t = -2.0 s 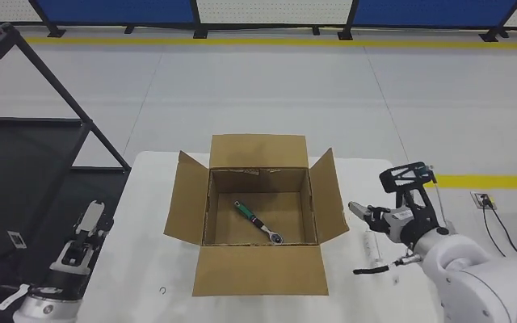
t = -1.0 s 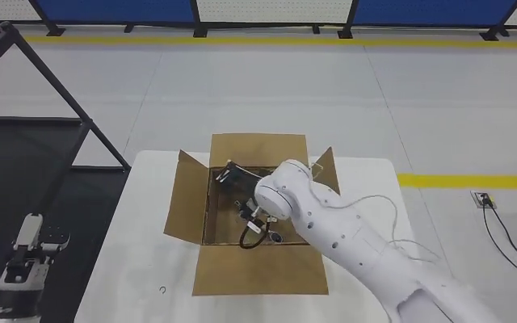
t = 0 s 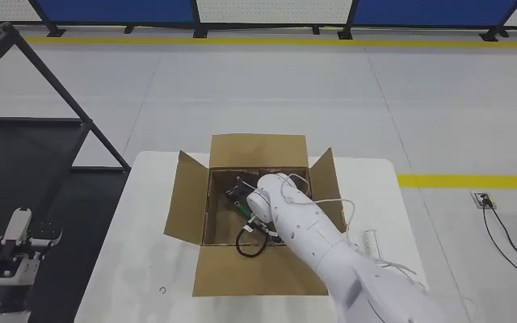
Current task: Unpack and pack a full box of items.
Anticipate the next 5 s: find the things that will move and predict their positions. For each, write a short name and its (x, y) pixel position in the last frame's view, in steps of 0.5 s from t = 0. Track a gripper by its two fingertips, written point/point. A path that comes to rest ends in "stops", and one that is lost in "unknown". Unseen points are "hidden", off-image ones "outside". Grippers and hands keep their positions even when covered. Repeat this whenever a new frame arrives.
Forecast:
green-handled ratchet wrench: (258, 222) (258, 222) (255, 220) (248, 211) (240, 190) (252, 187) (293, 209) (333, 232) (356, 249) (350, 259) (349, 259)
robot's left gripper: (46, 225)/(21, 211) (42, 225)/(16, 210) (40, 224)/(14, 210) (54, 221)/(31, 208) (81, 215)/(67, 204) (90, 214)/(79, 203) (100, 212)/(92, 201) (114, 210)/(110, 200) (121, 211)/(121, 202) (117, 213)/(115, 205) (114, 214)/(111, 205)
robot's right gripper: (251, 229)/(266, 214) (252, 232)/(266, 220) (260, 230)/(261, 229) (249, 217)/(250, 216) (246, 197)/(246, 196) (258, 194)/(259, 193) (324, 175)/(326, 174) (370, 226)/(371, 226) (349, 263)/(350, 263) (348, 267)/(349, 267) (338, 265)/(355, 267)

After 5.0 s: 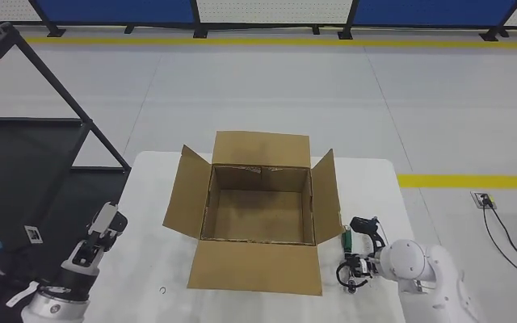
robot's left gripper: (114, 214)/(111, 205) (101, 209)/(94, 198) (92, 213)/(84, 201) (98, 213)/(93, 203) (96, 213)/(91, 202) (95, 213)/(89, 201) (109, 211)/(108, 202) stops
robot's right gripper: (338, 265)/(355, 267) (347, 228)/(378, 228) (337, 213)/(372, 214) (357, 213)/(358, 213) (311, 213)/(311, 213) (316, 209)/(317, 209) (323, 258)/(357, 252) (335, 258)/(356, 256) (341, 258)/(358, 257) (340, 258)/(355, 257) (343, 258)/(347, 258)

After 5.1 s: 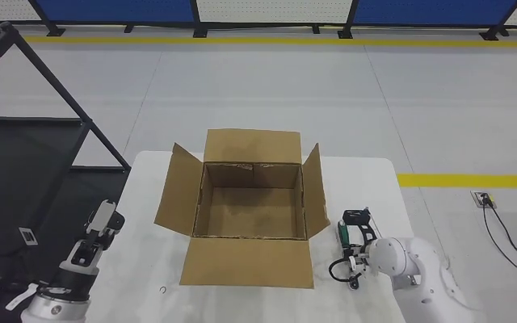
green-handled ratchet wrench: (348, 254) (310, 228) (271, 201) (241, 182) (240, 194) (253, 205) (259, 214) (262, 219) stops
robot's left gripper: (110, 213)/(108, 203) (106, 212)/(101, 202) (79, 216)/(61, 204) (43, 224)/(11, 213) (46, 225)/(18, 213) (52, 221)/(26, 209) (48, 224)/(21, 212) (48, 225)/(21, 213) (54, 222)/(30, 210) (63, 219)/(41, 207) (70, 219)/(52, 207)
robot's right gripper: (345, 255)/(348, 255) (372, 204)/(375, 204) (294, 168)/(298, 165) (233, 183)/(236, 180) (235, 197)/(237, 195) (252, 204)/(253, 202) (259, 217)/(261, 215) (259, 225)/(267, 213) (250, 210)/(257, 201) (233, 195)/(241, 184) (218, 183)/(227, 170)

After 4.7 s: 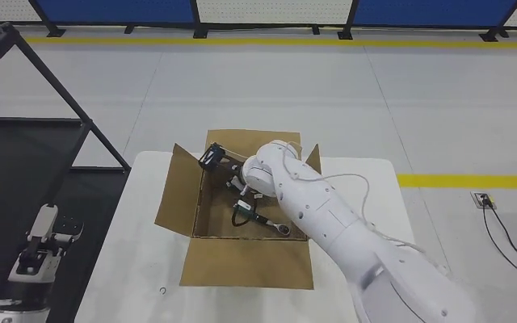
white tube: hidden hidden hidden (373, 250) (373, 250) (375, 237) (346, 200) (287, 174) (250, 188) (258, 203) (261, 204)
robot's left gripper: (68, 218)/(48, 207) (71, 219)/(53, 208) (94, 220)/(84, 212) (112, 218)/(108, 211) (114, 218)/(112, 212) (110, 217)/(106, 210) (94, 215)/(83, 206) (72, 221)/(53, 211) (64, 222)/(42, 212) stops
robot's right gripper: (227, 188)/(235, 176) (237, 185)/(249, 171) (333, 196)/(376, 186) (354, 250)/(405, 250) (352, 249)/(392, 252) (365, 242)/(374, 243) (356, 193)/(368, 190) (263, 180)/(273, 171) (238, 198)/(244, 190) (255, 207)/(261, 200) (254, 213)/(264, 202)

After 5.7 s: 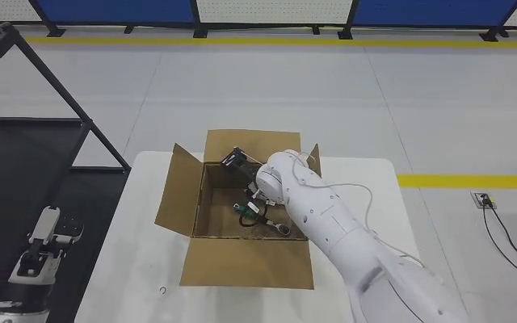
robot's left gripper: (68, 220)/(50, 209) (79, 213)/(71, 201) (83, 212)/(87, 198) (123, 202)/(144, 194) (158, 203)/(184, 198) (185, 207)/(214, 206) (208, 204)/(239, 203) (218, 208)/(252, 207) (220, 212)/(255, 212) (218, 205)/(253, 206) (152, 188)/(171, 184)
robot's right gripper: (244, 195)/(258, 180) (245, 205)/(262, 185) (245, 230)/(285, 186) (287, 192)/(327, 168) (306, 190)/(340, 184) (278, 197)/(301, 187) (269, 197)/(291, 190) (258, 183)/(273, 189) (258, 189)/(275, 195) (264, 179)/(278, 184) (278, 159)/(291, 169)

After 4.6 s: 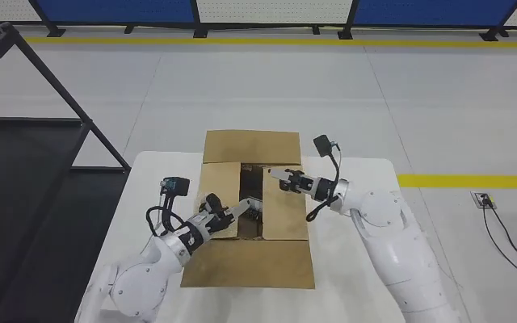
brown cardboard box: (250, 210) (250, 210) (250, 210) (250, 214) (250, 219) (250, 222) (251, 215) stops
robot's left gripper: (215, 200)/(249, 202) (133, 191)/(149, 186) (124, 215)/(127, 219) (136, 253)/(145, 261) (165, 274)/(182, 287) (177, 283)/(194, 301) (187, 273)/(199, 284) (193, 224)/(209, 221) (204, 212)/(228, 205) (207, 203)/(232, 194) (136, 215)/(165, 205)
robot's right gripper: (269, 172)/(282, 178) (278, 159)/(291, 169) (291, 132)/(306, 148) (290, 134)/(303, 153) (298, 126)/(299, 145) (287, 140)/(287, 153) (280, 148)/(281, 161) (280, 156)/(279, 168) (286, 156)/(279, 177) (283, 159)/(277, 187) (277, 169)/(276, 191)

